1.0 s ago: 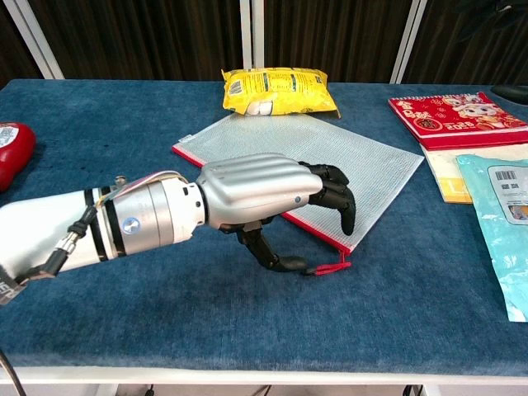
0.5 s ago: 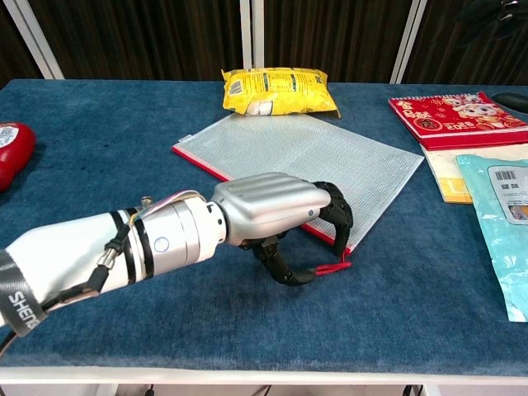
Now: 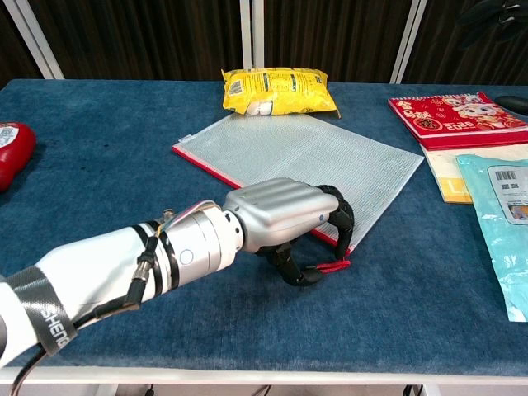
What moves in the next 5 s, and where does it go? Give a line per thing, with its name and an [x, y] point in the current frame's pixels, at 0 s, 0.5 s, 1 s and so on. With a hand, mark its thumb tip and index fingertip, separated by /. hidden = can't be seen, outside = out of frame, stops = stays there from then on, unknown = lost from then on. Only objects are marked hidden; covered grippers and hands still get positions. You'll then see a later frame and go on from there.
white mesh pouch with red zipper: [304, 163] [304, 163] [303, 163] [303, 163] [296, 145] [295, 126] [295, 117] [295, 113] [296, 112] [297, 109] [298, 102]
left robot hand: [319, 275]/[339, 257] [323, 277]/[337, 263] [320, 274]/[330, 264] [318, 268]/[322, 263] [308, 153]/[311, 147] [299, 57]/[302, 49] [303, 22]/[304, 14] [302, 10]/[301, 2] [291, 13]/[290, 6] [276, 35]/[276, 25] [271, 70]/[272, 62]
right robot hand: [497, 101]/[460, 47] [497, 103]/[462, 49] [498, 105]/[463, 52] [498, 108]/[462, 54] [481, 122]/[444, 96] [413, 108]/[378, 74] [348, 96]/[328, 57] [318, 88]/[310, 54] [313, 83]/[308, 59] [313, 77]/[307, 61] [317, 79]/[312, 65]

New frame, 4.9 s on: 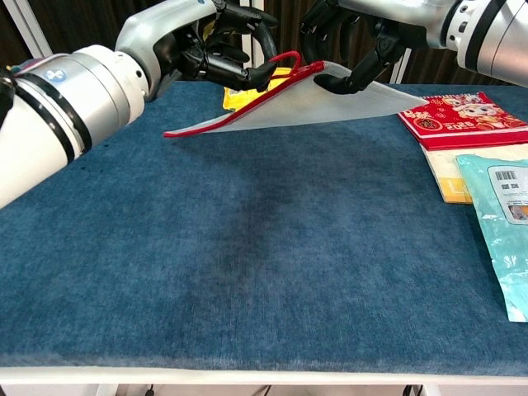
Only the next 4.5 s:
white mesh pouch with red zipper: [299, 103] [297, 100] [299, 94] [309, 83] [363, 89] [346, 107] [304, 157] [307, 190] [317, 210] [317, 210]
left robot hand: [271, 68]/[273, 59] [268, 79]/[268, 72] [257, 93]/[259, 85] [232, 108]/[233, 100] [172, 124]/[177, 115] [146, 125]/[148, 118] [128, 98]/[129, 59] [42, 54]/[37, 0] outside outside
right robot hand: [317, 79]/[313, 66] [315, 79]/[311, 63] [316, 68]/[313, 50] [334, 42]/[331, 22] [383, 17]/[380, 0] [375, 41]/[373, 20] [319, 124]/[314, 105] [398, 221]/[330, 132] [489, 177]/[423, 84] outside

